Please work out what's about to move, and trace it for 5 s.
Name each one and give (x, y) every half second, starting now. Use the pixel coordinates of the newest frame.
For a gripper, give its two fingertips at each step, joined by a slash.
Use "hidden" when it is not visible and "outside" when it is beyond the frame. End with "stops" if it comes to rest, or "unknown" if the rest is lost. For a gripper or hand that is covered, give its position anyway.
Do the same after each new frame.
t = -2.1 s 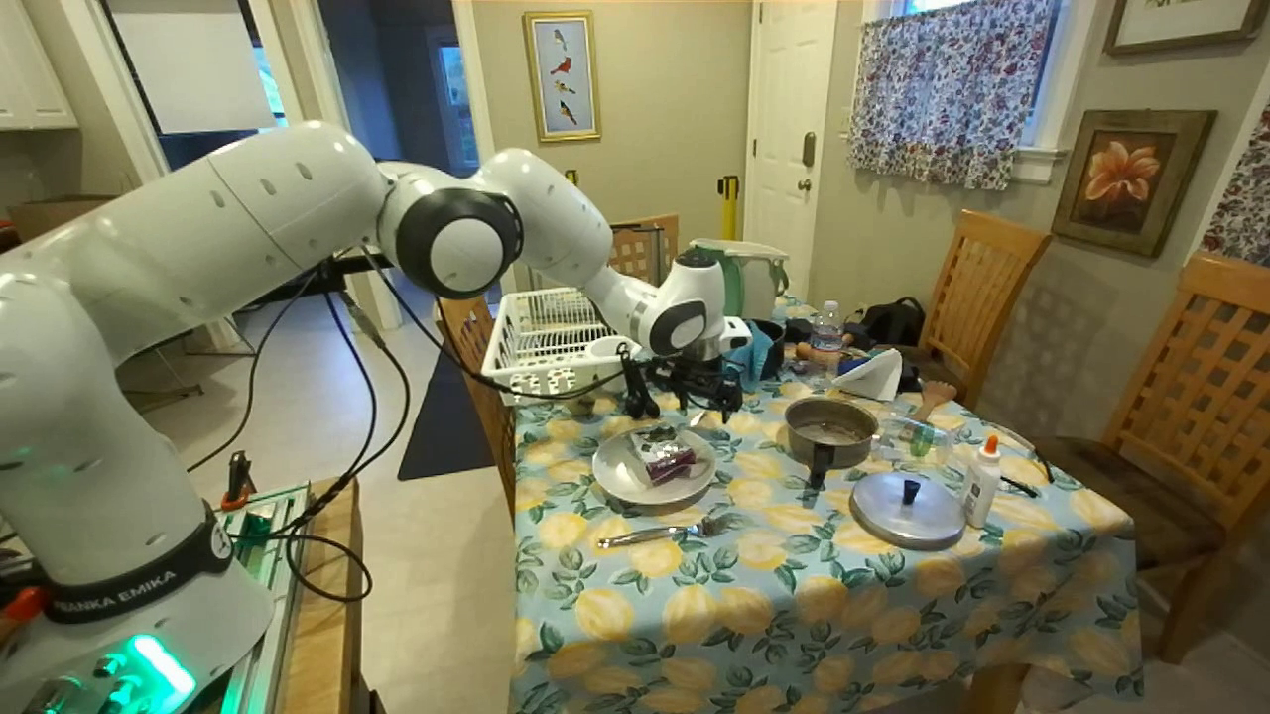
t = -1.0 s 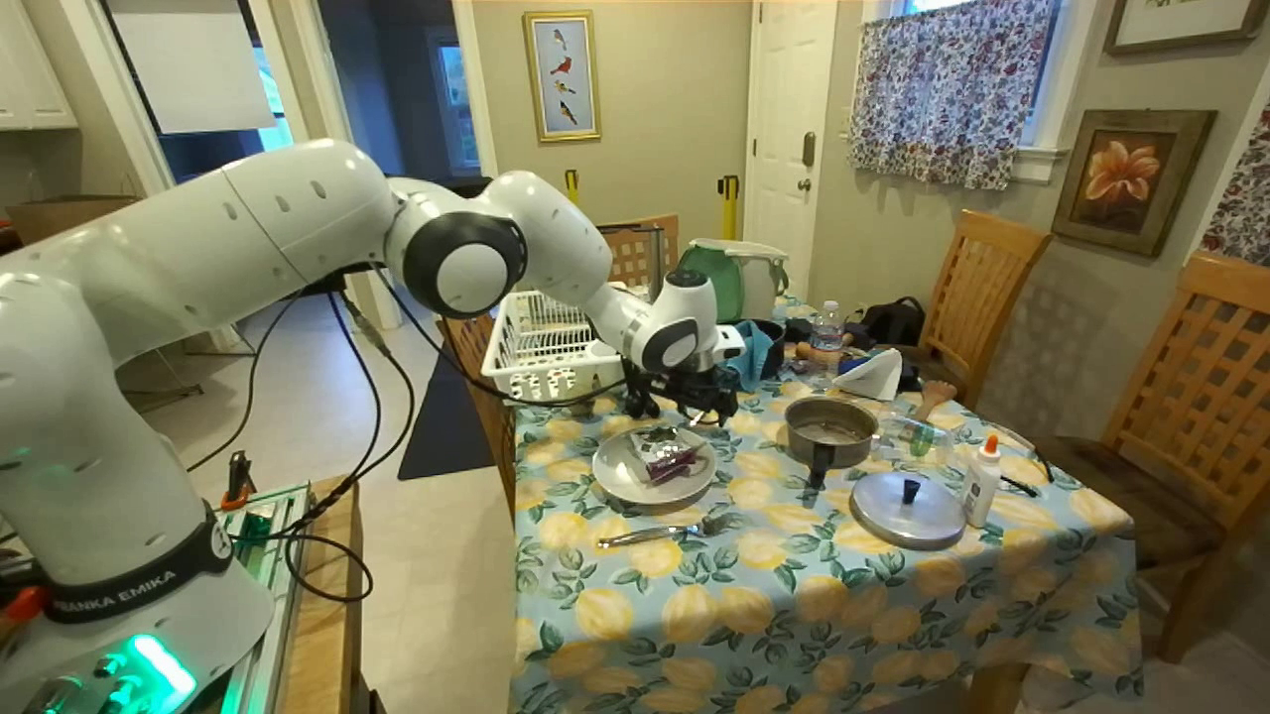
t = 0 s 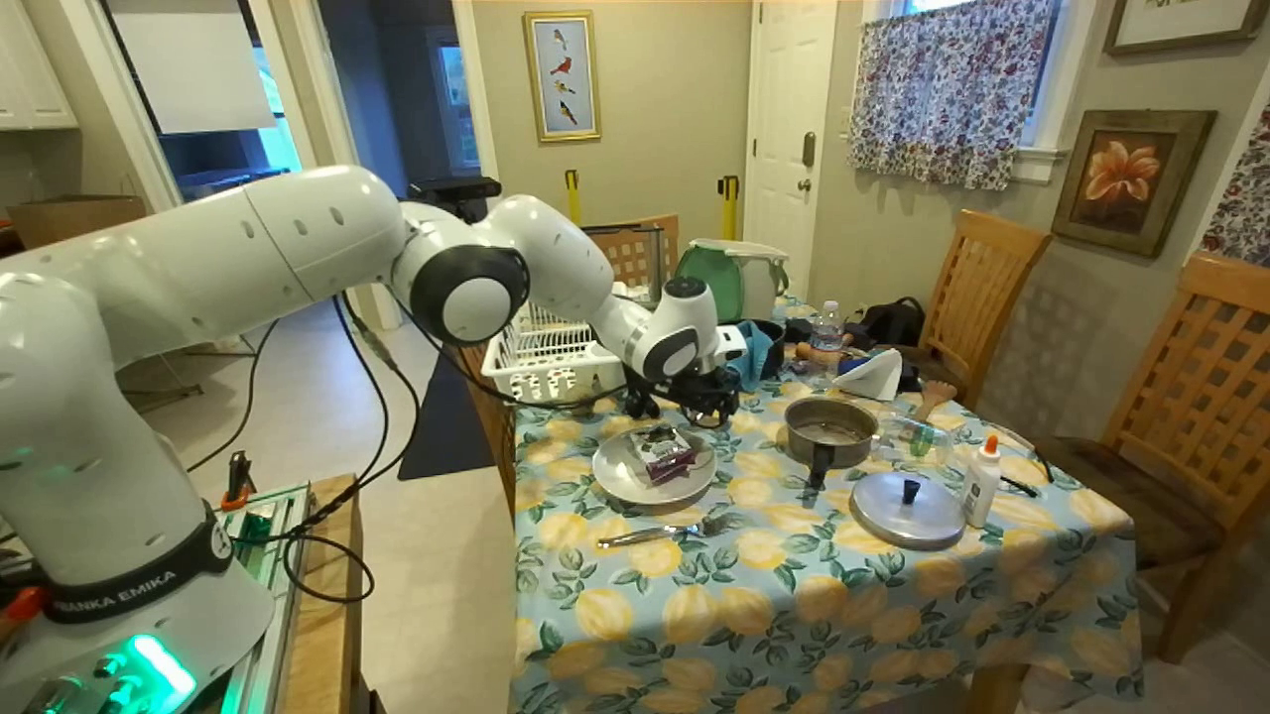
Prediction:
metal spoon: (702, 415) (702, 415) (702, 415) (703, 414) (704, 413) (704, 411) (702, 398) (690, 386) (673, 388) (661, 399) (658, 410)
gripper: (722, 419)/(695, 409) (725, 417)/(689, 404) (720, 412)/(694, 403) (714, 410)/(698, 404) (707, 407)/(705, 406) (708, 406)/(705, 405) (713, 391)/(711, 390) (698, 385)/(695, 384) (689, 393)/(687, 391) (674, 399)/(673, 397) (663, 407)/(662, 405)

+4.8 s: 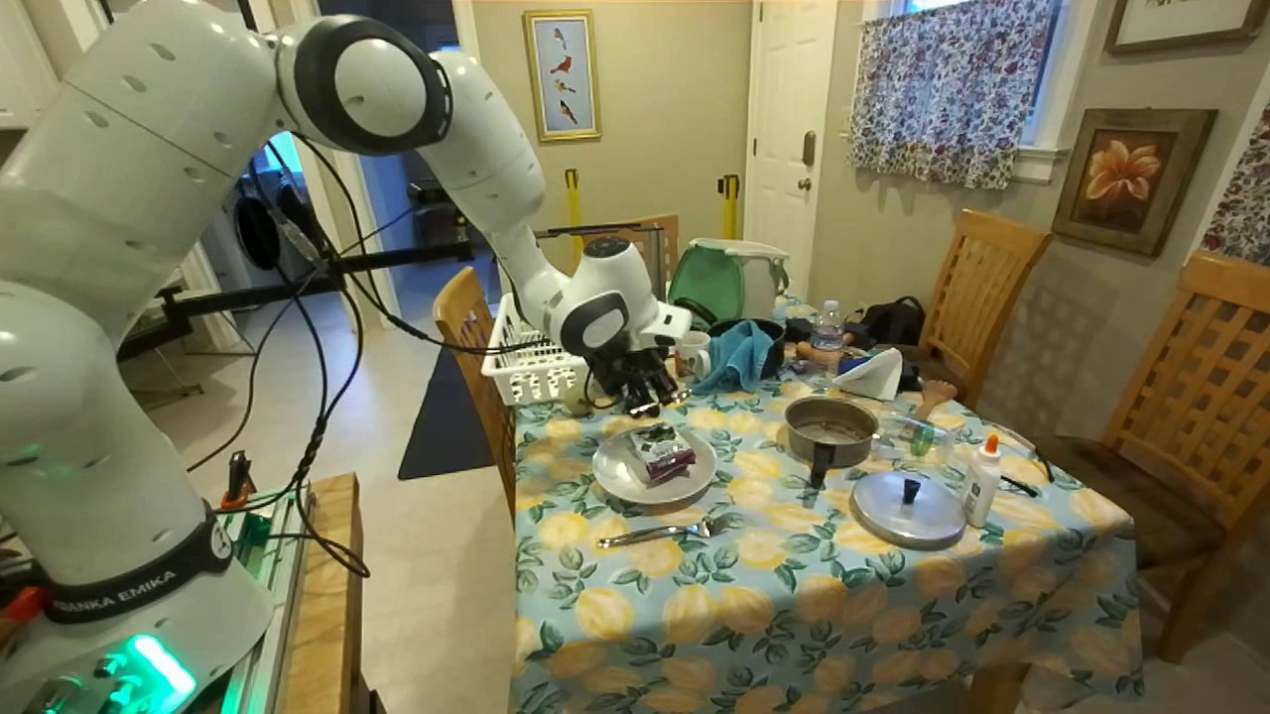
metal spoon: (657, 407) (660, 415) (659, 434) (651, 455) (644, 473) (642, 490) (645, 506) (646, 522) (648, 537) (654, 542) (658, 544)
gripper: (667, 403)/(666, 401) (664, 413)/(662, 411) (661, 434)/(660, 432) (651, 456)/(649, 454) (641, 474)/(640, 472) (640, 492)/(640, 489) (647, 502)/(646, 499) (648, 520)/(647, 516) (646, 539)/(645, 536) (657, 544)/(657, 540) (665, 545)/(664, 540)

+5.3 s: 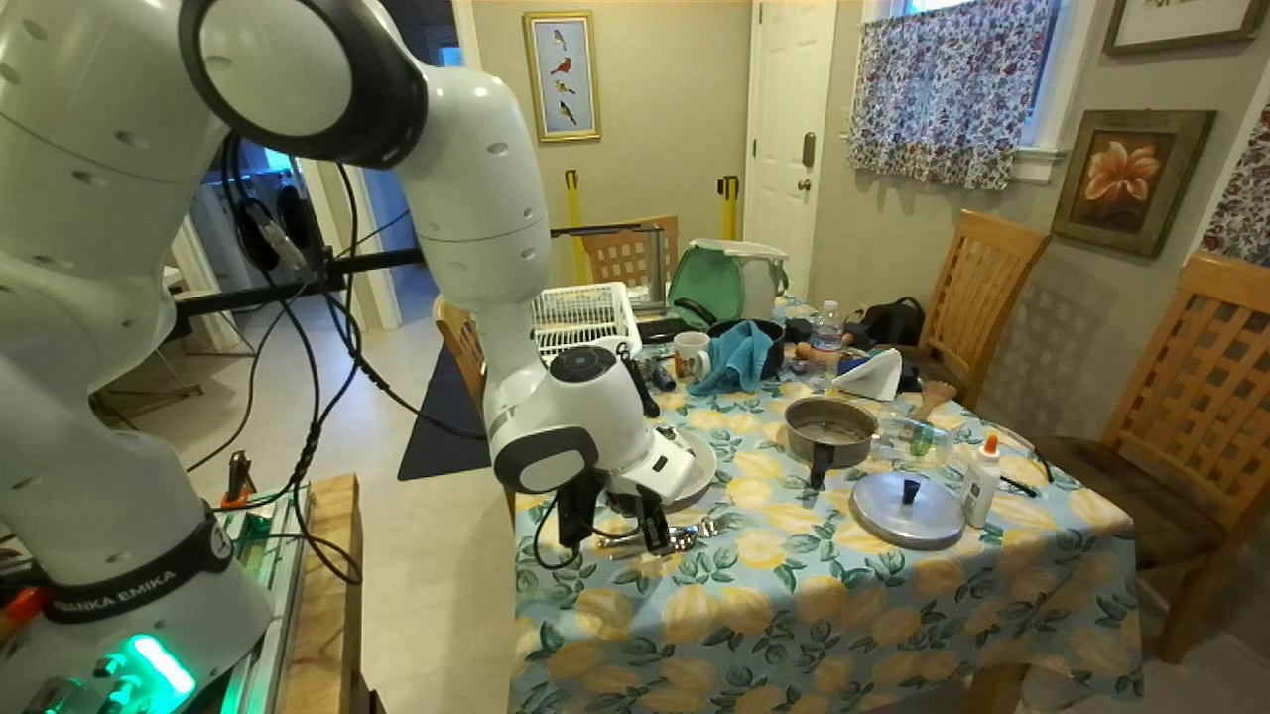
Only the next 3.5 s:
gripper: (668, 550)/(664, 533) (669, 547)/(657, 506) (662, 516)/(647, 474) (647, 490)/(630, 452) (641, 473)/(625, 438) (646, 462)/(630, 431) (649, 451)/(635, 423) (652, 435)/(640, 409)

